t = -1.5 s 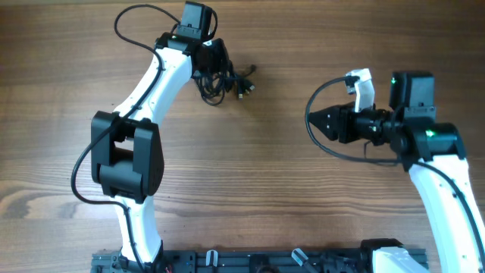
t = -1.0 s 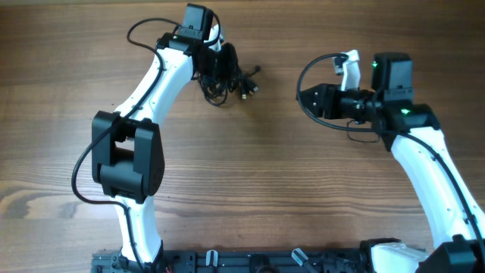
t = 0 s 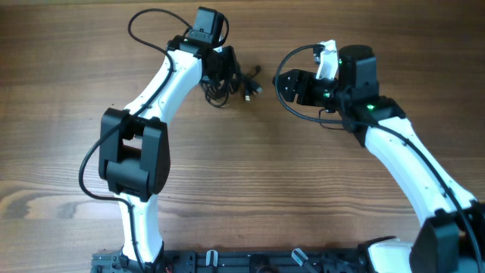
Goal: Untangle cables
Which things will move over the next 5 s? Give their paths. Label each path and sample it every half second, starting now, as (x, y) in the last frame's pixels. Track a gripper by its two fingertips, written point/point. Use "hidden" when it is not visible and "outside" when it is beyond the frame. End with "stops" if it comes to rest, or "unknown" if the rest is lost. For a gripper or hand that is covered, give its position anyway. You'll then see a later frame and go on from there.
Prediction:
tangled black cable bundle: (229, 84) (242, 88) (255, 92) (256, 100) (248, 112) (243, 113) (240, 112) (238, 110) (241, 109) (246, 109) (253, 112)
robot's left gripper: (230, 71)/(231, 71) (247, 81)/(247, 81) (254, 80)/(255, 80) (261, 84)/(261, 84) (249, 101)/(249, 101) (245, 99)/(246, 99) (236, 96)/(238, 95) (235, 94)/(236, 93) (236, 91)/(236, 91) (240, 96)/(256, 93) (233, 99)/(257, 92)
robot's right gripper: (274, 80)/(294, 83) (269, 78)/(280, 83) (266, 72)/(275, 82) (265, 89)/(267, 91) (264, 83)/(265, 84) (246, 114)/(251, 118) (251, 115)/(256, 119) (250, 108)/(258, 114) (249, 99)/(256, 110) (259, 95)/(263, 101) (267, 101)/(268, 102)

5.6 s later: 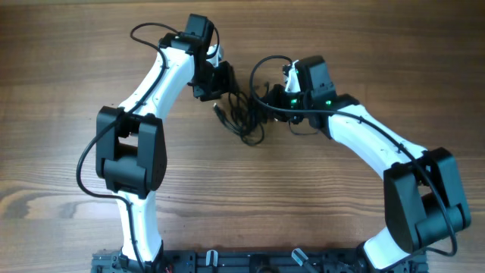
tangled black cable bundle: (249, 114) (246, 118) (248, 121) (248, 123) (249, 123) (247, 124) (244, 126) (242, 127) (241, 127) (241, 127) (247, 127)
robot's left gripper: (222, 96)/(240, 91) (228, 101)/(254, 93) (245, 99)/(248, 98) stops
robot's right gripper: (257, 104)/(258, 105) (247, 110)/(248, 111) (248, 112)/(248, 112) (245, 108)/(255, 112) (259, 102)/(263, 105) (256, 107)/(263, 114) (255, 112)/(255, 112) (240, 120)/(241, 121) (233, 123)/(238, 126) (239, 114)/(247, 120) (260, 98)/(271, 109)

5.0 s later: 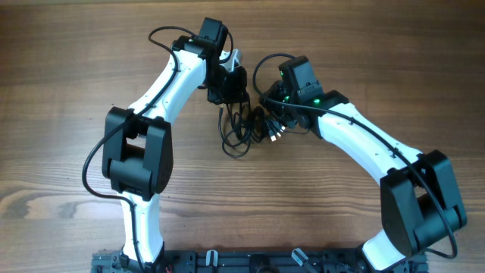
tangled black cable bundle: (247, 127) (247, 127) (247, 127) (249, 127) (241, 128) (231, 128) (238, 130) (244, 131) (249, 133) (248, 134) (245, 134)
robot's left gripper: (248, 99)/(248, 99) (248, 99)/(248, 99) (248, 100)/(248, 99) (248, 99)/(248, 99) (248, 100)/(248, 100) (239, 103)/(252, 99) (235, 106)/(249, 103) (233, 111)/(256, 106) (231, 112)/(253, 107) (240, 116)/(262, 112) (254, 118)/(254, 118)
robot's right gripper: (260, 98)/(271, 109) (268, 115)/(277, 125) (259, 117)/(266, 130) (273, 120)/(274, 121) (250, 119)/(250, 120) (237, 109)/(237, 110) (242, 111)/(242, 112) (254, 112)/(254, 112) (276, 120)/(277, 120) (264, 115)/(264, 116) (259, 113)/(259, 113)

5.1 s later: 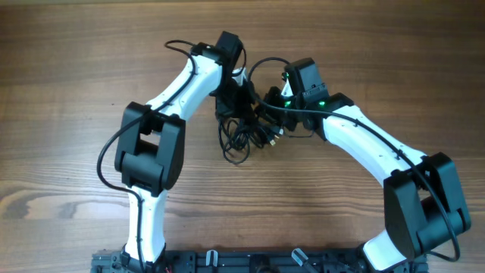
tangled black cable bundle: (245, 134) (225, 120) (213, 112) (212, 115) (212, 116) (213, 116) (213, 116) (212, 115) (211, 115) (207, 114) (200, 112)
robot's left gripper: (253, 116)/(253, 116) (213, 98)/(214, 98) (223, 95)/(223, 95) (227, 93)/(227, 93) (219, 93)/(220, 93) stops
robot's right gripper: (256, 110)/(256, 111) (242, 100)/(259, 106) (227, 106)/(235, 109) (218, 117)/(225, 120) (218, 111)/(222, 114) (221, 110)/(222, 110) (221, 110)/(223, 111) (220, 110)/(221, 110) (218, 110)/(221, 113) (219, 111)/(220, 111) (221, 104)/(221, 104)

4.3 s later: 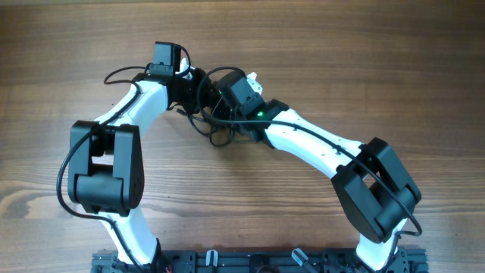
tangled black cable bundle: (210, 115) (203, 113) (196, 111) (190, 107) (186, 97) (187, 96) (187, 95) (187, 94) (187, 93) (190, 91) (192, 89)
robot's left gripper: (221, 95)/(221, 94) (221, 95)/(221, 94) (215, 94)/(215, 94) (189, 90)/(199, 83) (176, 92)/(192, 84) (172, 90)/(179, 85) (181, 93)/(184, 88) (182, 91)/(185, 86) (179, 92)/(182, 86) (180, 92)/(183, 85) (185, 86)/(185, 86)
robot's right gripper: (219, 111)/(219, 112) (221, 107)/(222, 107) (228, 108)/(231, 109) (242, 105)/(251, 108) (218, 113)/(230, 118) (210, 111)/(219, 115) (219, 102)/(228, 105) (222, 104)/(232, 107) stops

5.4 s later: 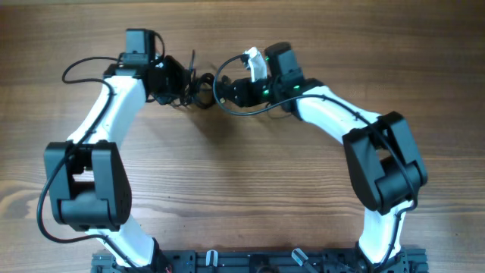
tangled black cable bundle: (194, 87) (194, 88) (195, 88) (197, 89) (215, 88) (221, 94) (215, 97) (214, 99) (217, 101) (217, 102) (214, 104)
robot's left gripper: (187, 82)/(187, 82) (196, 91)/(196, 91) (183, 84)/(187, 77) (193, 84)/(193, 83) (213, 75)/(213, 75) (217, 84)/(218, 84) (211, 83)/(212, 82) (211, 85)/(211, 85) (213, 87)/(213, 87) (212, 88)/(213, 87) (209, 90)/(212, 86)
robot's right gripper: (223, 94)/(233, 91) (223, 95)/(230, 91) (221, 100)/(230, 96) (222, 101)/(231, 96) (220, 100)/(229, 94) (219, 87)/(225, 83) (210, 92)/(217, 89) (213, 92)/(214, 92) (228, 88)/(229, 88) (223, 85)/(227, 84) (218, 90)/(222, 89)

